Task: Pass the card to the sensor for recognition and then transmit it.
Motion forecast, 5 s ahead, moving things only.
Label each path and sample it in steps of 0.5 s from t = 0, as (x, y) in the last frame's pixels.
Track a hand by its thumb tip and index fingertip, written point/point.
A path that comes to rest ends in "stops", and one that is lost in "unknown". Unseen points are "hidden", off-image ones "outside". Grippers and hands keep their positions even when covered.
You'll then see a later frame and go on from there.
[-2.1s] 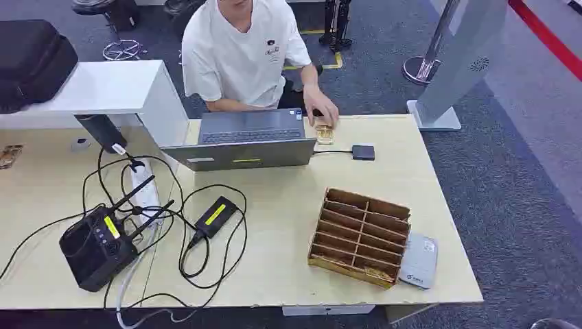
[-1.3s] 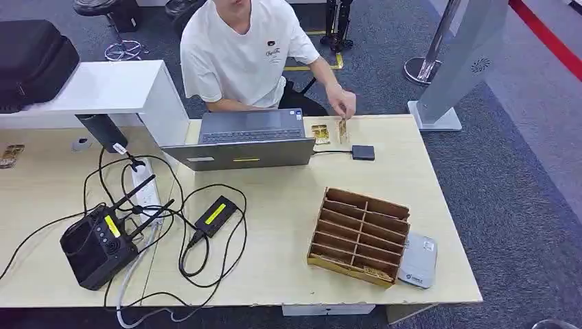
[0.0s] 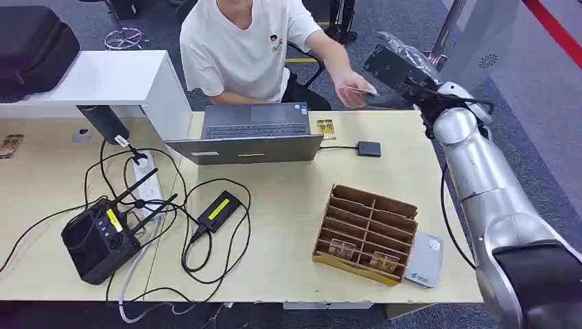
gold patterned card: (360, 91) (365, 87) (374, 90) (385, 97) (404, 109) (433, 142) (432, 187) (430, 224) (428, 229) (425, 234) (423, 240)
human hand: (372, 90)/(363, 101) (363, 87)/(363, 104) (358, 84)/(359, 98) (345, 89)/(343, 98) (322, 112)/(331, 114) stops
robot hand: (366, 100)/(378, 35) (363, 93)/(366, 55) (372, 94)/(374, 80) (383, 101)/(384, 87) (406, 113)/(412, 97) (434, 144)/(445, 129) (430, 190)/(442, 176) (427, 228)/(439, 215) (424, 233)/(437, 220) (421, 238)/(435, 225) (419, 243)/(433, 230)

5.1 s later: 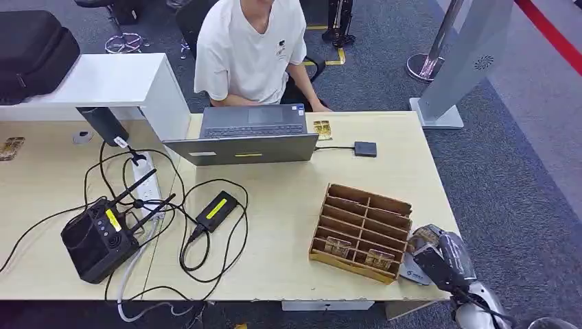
gold patterned card: (423, 241) (423, 231) (422, 148) (402, 70) hidden hidden hidden (324, 132) hidden hidden (323, 131)
human hand: (324, 112)/(333, 114) (323, 113)/(332, 114) (336, 84)/(351, 93) (356, 51)/(382, 74) (349, 62)/(368, 87) (336, 85)/(341, 107) (326, 120)/(335, 127) (321, 140)/(331, 138) (319, 135)/(328, 138) (316, 133)/(325, 138) (317, 130)/(328, 137)
robot hand: (419, 244)/(433, 231) (419, 236)/(432, 221) (419, 151)/(434, 136) (394, 72)/(407, 54) (361, 80)/(367, 41) (327, 109)/(326, 45) (346, 132)/(362, 72) (364, 158)/(389, 101) (377, 181)/(400, 127) (383, 205)/(403, 155) (393, 241)/(403, 192)

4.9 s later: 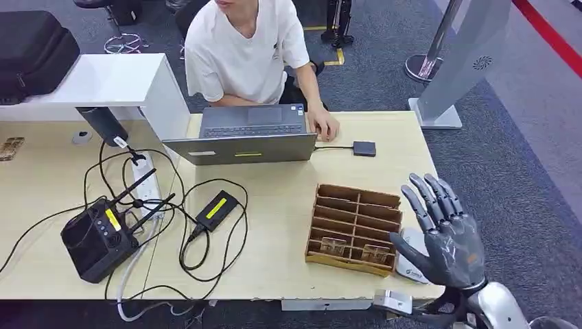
human hand: (314, 133)/(325, 139) (331, 121)/(341, 127) (408, 203)/(419, 216) (398, 234)/(390, 253) (346, 207)/(347, 232) (312, 220)/(324, 253) (320, 79)/(324, 104) (341, 113)/(353, 114) stops
robot hand: (392, 235)/(404, 187) (397, 264)/(400, 213) (397, 263)/(400, 212) (397, 262)/(399, 210) (397, 260)/(398, 208) (397, 269)/(398, 217) (403, 304)/(404, 245) (370, 315)/(378, 253) (351, 302)/(360, 246) (361, 287)/(373, 236) (378, 273)/(396, 227)

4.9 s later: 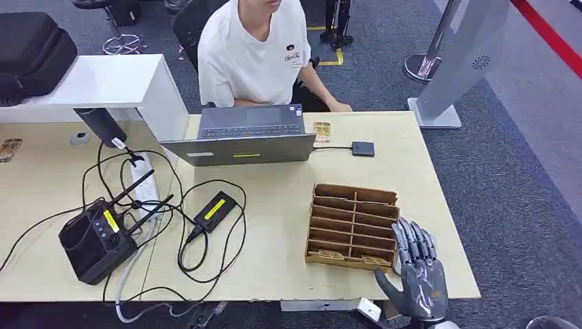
robot hand: (377, 272)/(395, 225) (382, 278)/(399, 232) (381, 283)/(398, 236) (389, 271)/(391, 254) (393, 268)/(390, 260) (394, 264)/(389, 257) (397, 257)/(399, 242) (394, 261)/(410, 235) (391, 268)/(421, 229) (382, 270)/(408, 228) (371, 270)/(389, 227)

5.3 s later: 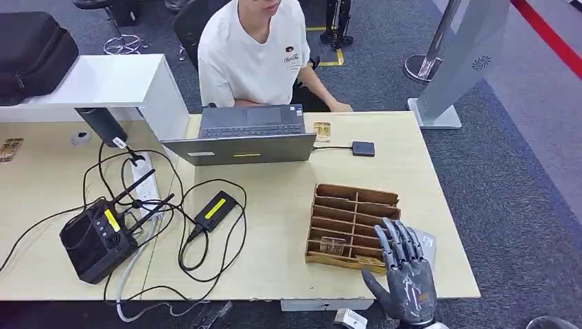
gold patterned card: (370, 263) (370, 263) (370, 263) (371, 263) (372, 263) (374, 264) (374, 264) (374, 264) (374, 264) (375, 261) (377, 250)
robot hand: (365, 271)/(377, 227) (363, 270)/(373, 227) (369, 279)/(379, 234) (373, 276)/(380, 241) (377, 273)/(381, 248) (385, 268)/(384, 261) (385, 268)/(383, 259) (385, 269)/(384, 260) (386, 268)/(384, 259) (388, 266)/(386, 257) (392, 255)/(390, 246)

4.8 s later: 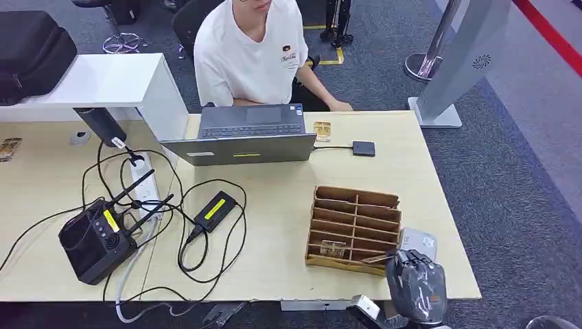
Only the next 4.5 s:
gold patterned card: (377, 258) (377, 237) (375, 218) (369, 169) (355, 108) (329, 85) (324, 101) (325, 125) (325, 130) (325, 130)
human hand: (338, 113)/(350, 114) (346, 111)/(360, 110) (342, 87)/(335, 99) (350, 140)/(344, 159) (345, 114)/(346, 128) (337, 85)/(325, 93) (327, 99)/(324, 106) (317, 124)/(328, 131) (315, 130)/(327, 138) (315, 132)/(326, 140)
robot hand: (391, 263)/(389, 254) (394, 244)/(392, 234) (392, 227)/(391, 215) (386, 177)/(383, 166) (371, 119)/(373, 103) (346, 128)/(371, 79) (347, 135)/(376, 81) (355, 142)/(383, 89) (412, 147)/(442, 94) (476, 152)/(506, 99)

